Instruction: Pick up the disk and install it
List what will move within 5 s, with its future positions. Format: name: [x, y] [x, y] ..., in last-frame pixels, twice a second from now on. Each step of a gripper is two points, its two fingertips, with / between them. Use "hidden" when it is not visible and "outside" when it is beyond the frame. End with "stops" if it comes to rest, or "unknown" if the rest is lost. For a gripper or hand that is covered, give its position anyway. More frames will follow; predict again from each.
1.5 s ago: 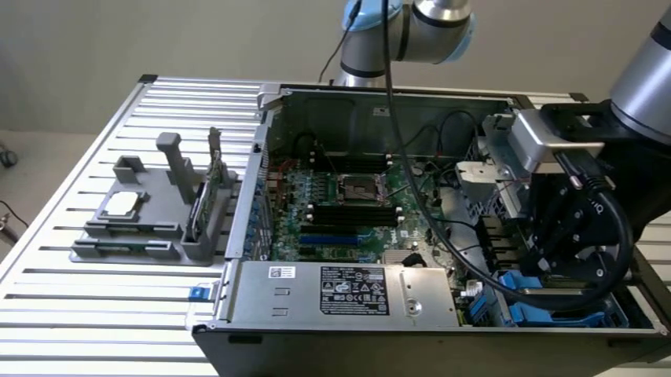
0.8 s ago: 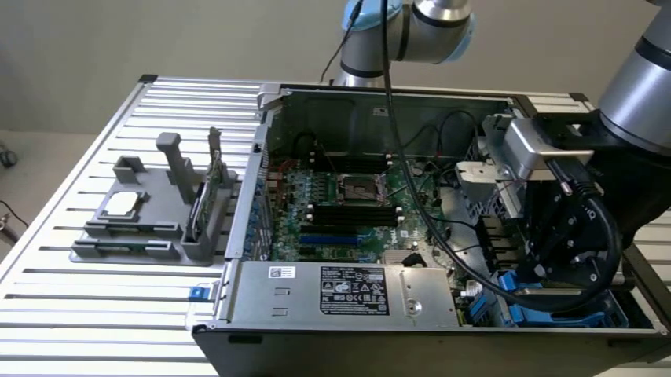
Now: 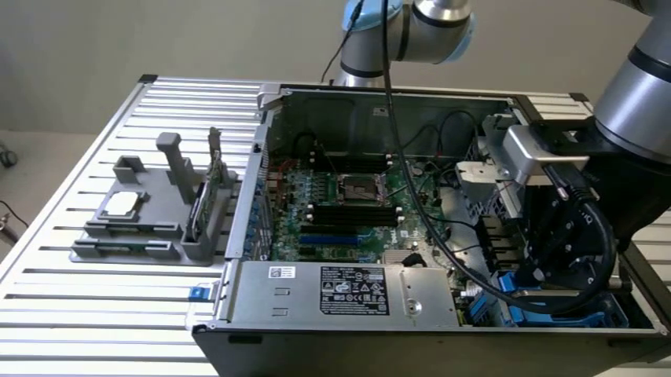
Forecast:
black two-finger gripper: [520, 284]/[517, 279] [520, 285]/[517, 279] [520, 285]/[517, 280] [520, 286]/[517, 281] [521, 285]/[518, 280] [528, 281]/[525, 276] [539, 270]/[536, 264] [550, 258]/[547, 253] [562, 258]/[559, 253] [570, 261]/[567, 256] [570, 267]/[567, 262]

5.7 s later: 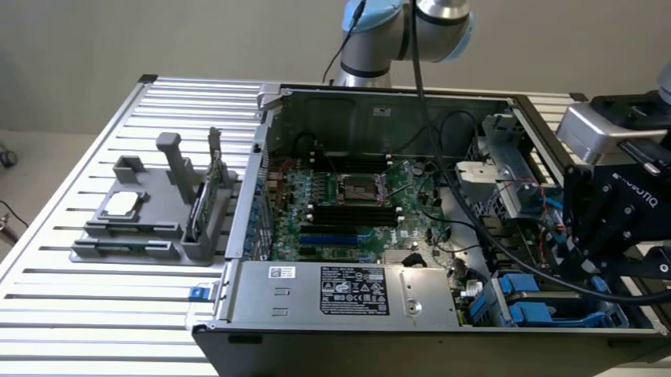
black two-finger gripper: [567, 274]/[564, 269] [561, 277]/[558, 272] [555, 280]/[552, 274] [549, 282]/[546, 276] [551, 280]/[548, 274] [553, 277]/[550, 272] [556, 272]/[553, 267] [560, 266]/[557, 260] [565, 259]/[562, 254] [568, 253]/[565, 248] [568, 253]/[565, 248]

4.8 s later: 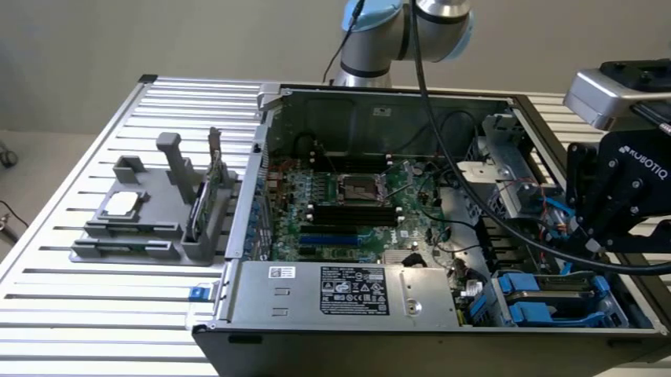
black two-finger gripper: [568, 253]/[565, 248] [568, 253]/[565, 248] [569, 255]/[564, 247] [570, 257]/[563, 245] [572, 258]/[562, 243] [573, 260]/[560, 241] [568, 260]/[556, 240] [564, 259]/[554, 239] [560, 258]/[551, 238] [557, 257]/[549, 237] [555, 257]/[547, 237]

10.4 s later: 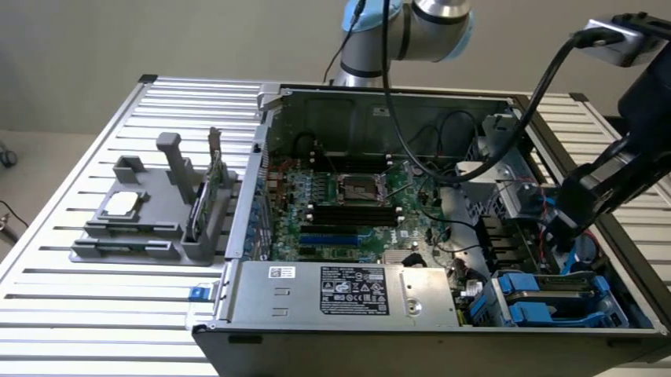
black two-finger gripper: [554, 245]/[547, 224] [555, 245]/[548, 225] [557, 245]/[549, 225] [559, 244]/[550, 224] [562, 244]/[552, 224] [565, 242]/[555, 223] [567, 241]/[557, 221] [570, 241]/[560, 221] [573, 242]/[562, 222] stops

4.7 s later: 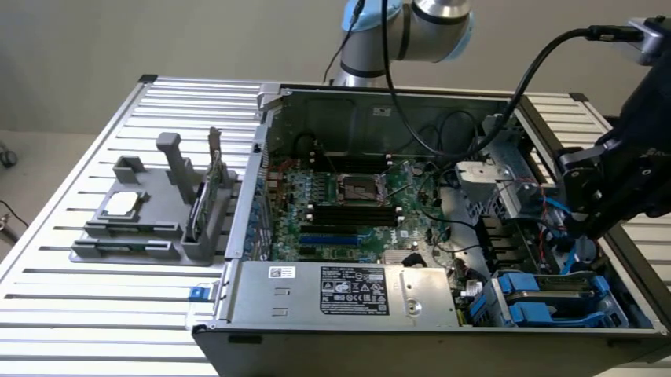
black two-finger gripper: [576, 243]/[565, 223] [578, 244]/[567, 224] [581, 245]/[570, 226] [583, 246]/[572, 227] [586, 247]/[573, 228] [588, 248]/[575, 229] [590, 248]/[576, 231] [592, 250]/[578, 233] [592, 253]/[578, 236] [592, 258]/[578, 240] [592, 262]/[578, 244]

